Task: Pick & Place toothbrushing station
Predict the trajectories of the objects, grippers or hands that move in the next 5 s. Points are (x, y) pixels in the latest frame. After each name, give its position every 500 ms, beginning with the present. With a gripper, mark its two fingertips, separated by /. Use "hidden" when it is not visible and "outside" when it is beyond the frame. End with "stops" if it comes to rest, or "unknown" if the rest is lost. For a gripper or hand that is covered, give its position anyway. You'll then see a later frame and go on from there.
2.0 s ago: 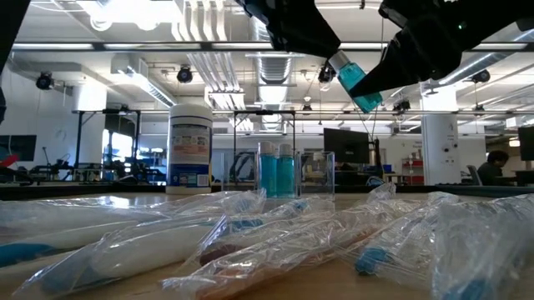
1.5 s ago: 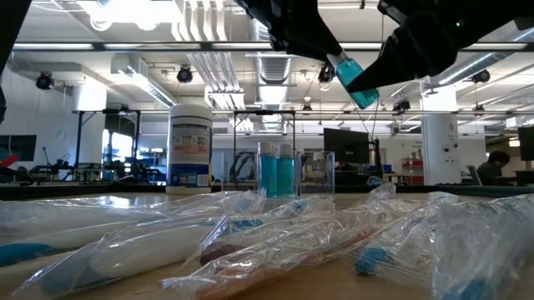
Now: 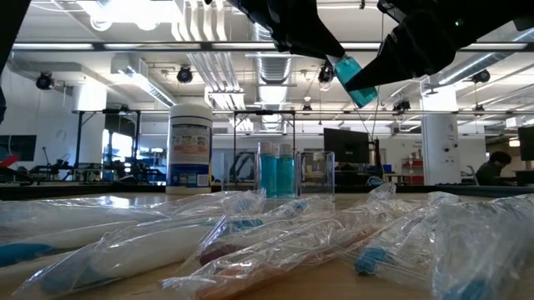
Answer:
small blue mouthwash bottle: (350, 78) (343, 80) (317, 86) (290, 98) (284, 117) (284, 140) (283, 158) (283, 169) stops
robot's left gripper: (336, 56)/(338, 53) (333, 61)/(334, 58) (299, 57)/(298, 55) (282, 77)/(281, 75) (281, 100)/(279, 100) (281, 119)/(280, 119) (282, 140)/(280, 141) (284, 144)/(282, 145) (270, 93)/(266, 87) outside (145, 6)/(145, 5)
robot's right gripper: (348, 86)/(347, 86) (346, 83)/(346, 83) (348, 86)/(348, 86) (351, 44)/(349, 47) (363, 37)/(363, 38) (364, 39)/(364, 39) (365, 40)/(364, 40) (365, 41)/(365, 41) (366, 43)/(365, 43) (369, 47)/(368, 47) outside

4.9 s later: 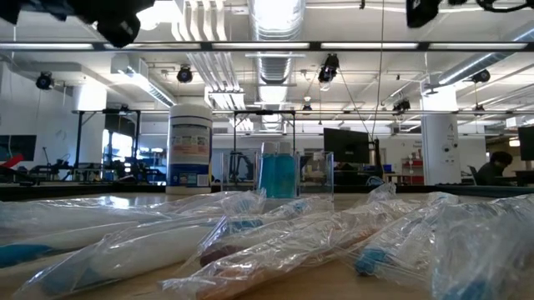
wrapped blue and white toothbrush: (54, 216) (54, 216) (54, 216) (54, 216) (54, 216) (54, 216) (54, 216) (54, 216) (54, 216) (59, 204) (85, 146)
robot's left gripper: outside (140, 5)/(140, 4) (143, 19)/(142, 19) (143, 57)/(143, 57) (146, 46)/(146, 46) (186, 59)/(186, 58) (128, 97)/(130, 88) (44, 170)/(53, 165) (46, 206)/(54, 206) (58, 219)/(59, 220) (149, 134)/(149, 134)
robot's right gripper: outside outside outside (444, 5)/(444, 6) (441, 19)/(440, 20) (440, 28)/(439, 29) stops

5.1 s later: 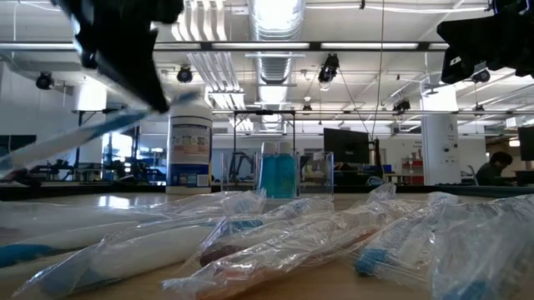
wrapped blue and white toothbrush: (90, 134) (209, 5) (239, 34) (246, 82) (247, 127) (249, 142) (249, 144) stops
robot's left gripper: (166, 103)/(166, 102) outside outside (231, 65)/(231, 65) (252, 101)/(252, 101) (253, 116)/(254, 116) (253, 121)/(253, 120) (248, 106)/(252, 103) (230, 67)/(235, 61) (175, 12)/(173, 9) (145, 22)/(145, 22)

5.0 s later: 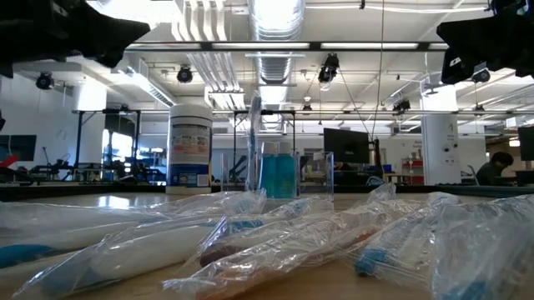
robot's left gripper: (145, 22)/(145, 22) (129, 41)/(129, 41) (125, 62)/(125, 61) (125, 65)/(125, 64) (125, 67)/(125, 67) (124, 68)/(123, 67) (123, 68)/(121, 67) (121, 73)/(119, 72) stops
robot's right gripper: (439, 29)/(439, 30) (439, 29)/(439, 30) (439, 30)/(438, 31) (418, 47)/(417, 48) (437, 54)/(437, 55) outside outside outside outside outside outside

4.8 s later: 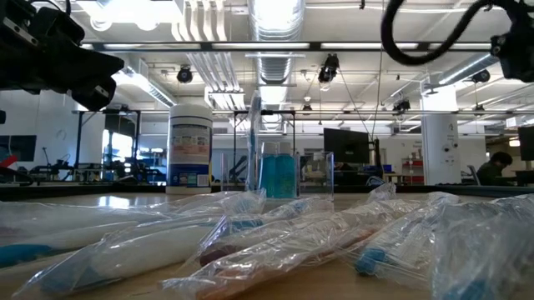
wrapped blue and white toothbrush: (482, 248) (485, 248) (488, 248) (489, 248) (489, 248) (495, 246) (516, 133) (445, 37) (426, 4) (422, 7) (417, 10)
wrapped purple and white toothbrush: (271, 233) (271, 233) (271, 233) (271, 233) (271, 233) (271, 233) (259, 234) stops
wrapped blue and white toothbrush: (405, 234) (405, 234) (405, 234) (405, 234) (405, 234) (405, 235) (381, 234) stops
robot's right gripper: outside outside outside outside outside outside (521, 133)/(521, 133) outside outside (428, 5)/(428, 5) (435, 6)/(434, 7)

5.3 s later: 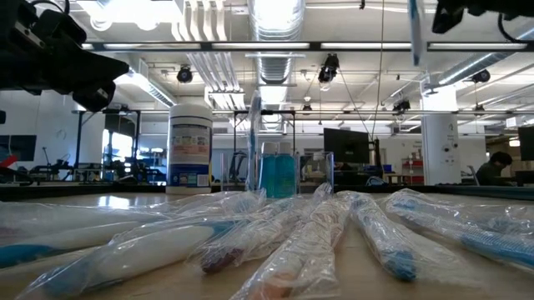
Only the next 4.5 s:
wrapped blue and white toothbrush: (415, 12) (375, 37) (335, 63) (304, 90) (304, 121) (305, 129) (311, 138) (316, 146) (322, 145) (320, 151)
robot's right gripper: outside outside (306, 29)/(306, 29) (305, 72)/(305, 72) (301, 99)/(301, 99) (302, 109)/(302, 109) (311, 128)/(311, 128) (318, 138)/(318, 138) (330, 138)/(330, 138) (328, 149)/(328, 149)

